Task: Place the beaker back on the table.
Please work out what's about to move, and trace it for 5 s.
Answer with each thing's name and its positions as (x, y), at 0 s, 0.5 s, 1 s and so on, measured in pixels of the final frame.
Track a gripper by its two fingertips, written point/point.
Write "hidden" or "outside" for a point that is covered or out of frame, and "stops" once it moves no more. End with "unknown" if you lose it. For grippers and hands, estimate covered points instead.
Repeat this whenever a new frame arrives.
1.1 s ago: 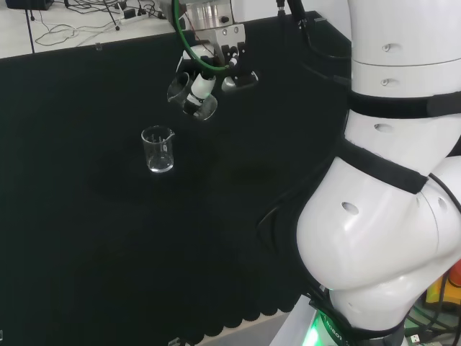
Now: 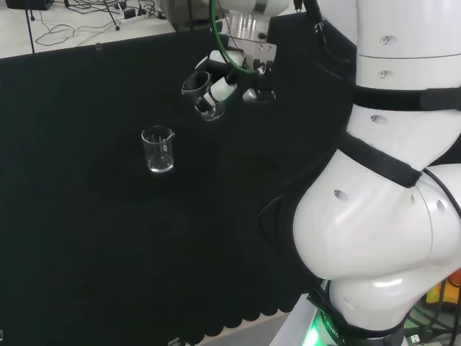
clear glass beaker: (204, 96) (210, 98) (214, 101) (215, 107) (217, 112) (218, 116) (218, 119) (218, 121) stops
robot gripper: (199, 109)/(197, 71) (204, 110)/(207, 72) (208, 112)/(214, 75) (209, 117)/(216, 82) (210, 121)/(217, 88) (210, 125)/(219, 91) (210, 127)/(219, 94) (210, 129)/(220, 96) (211, 131)/(220, 97) (212, 133)/(220, 98) (216, 133)/(218, 97)

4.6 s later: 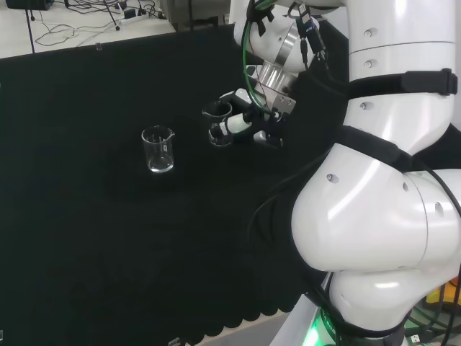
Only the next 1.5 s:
robot gripper: (212, 133)/(220, 99) (217, 133)/(218, 97) (219, 130)/(218, 95) (220, 126)/(219, 92)

